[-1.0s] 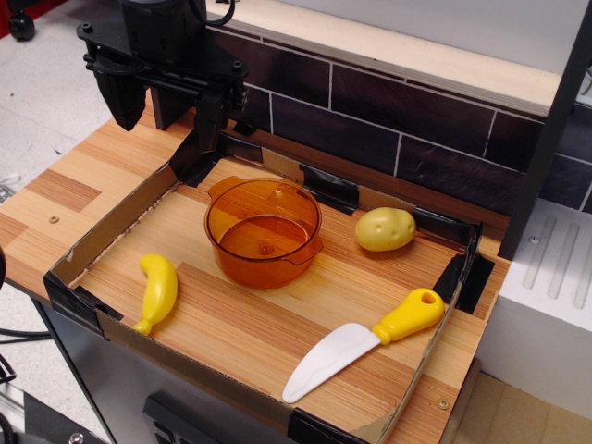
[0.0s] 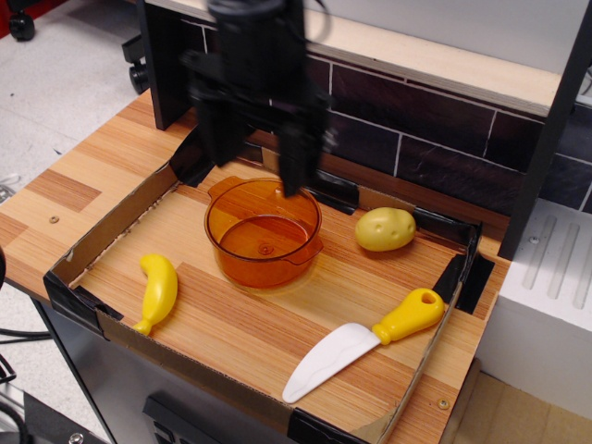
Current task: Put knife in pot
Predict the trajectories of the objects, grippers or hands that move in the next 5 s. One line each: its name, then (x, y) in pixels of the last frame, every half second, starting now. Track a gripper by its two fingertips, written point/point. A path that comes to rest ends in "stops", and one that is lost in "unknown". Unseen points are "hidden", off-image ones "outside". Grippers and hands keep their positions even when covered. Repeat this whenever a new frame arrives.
toy knife with yellow handle: (364, 342) (364, 342) (364, 342) (364, 341) (363, 339) (360, 335) (358, 332) (328, 254) (231, 214) (213, 245) (222, 249)
black robot gripper: (219, 165)/(290, 195) (302, 258)/(368, 305) (335, 303)/(401, 353) (348, 303)/(413, 351) (362, 303)/(425, 348) (377, 303)/(423, 333) (381, 295)/(426, 320) (347, 217)/(395, 233) (253, 177)/(299, 189) (236, 212)/(279, 226) (239, 218)/(281, 231)

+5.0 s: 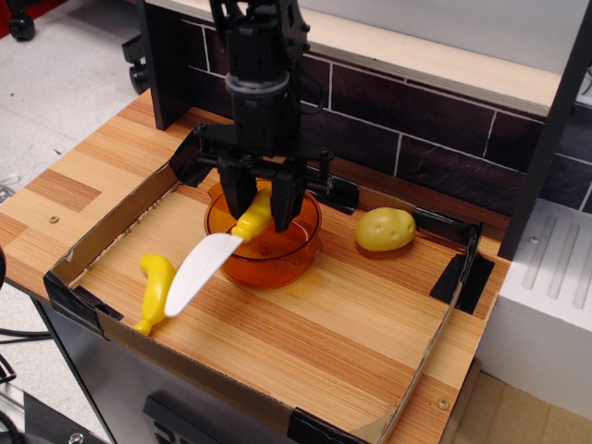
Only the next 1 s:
toy knife with yellow handle: (222, 249) (239, 242) (242, 241)
black robot gripper: (239, 218)/(281, 231) (230, 191)/(294, 210) (219, 124)/(294, 142)

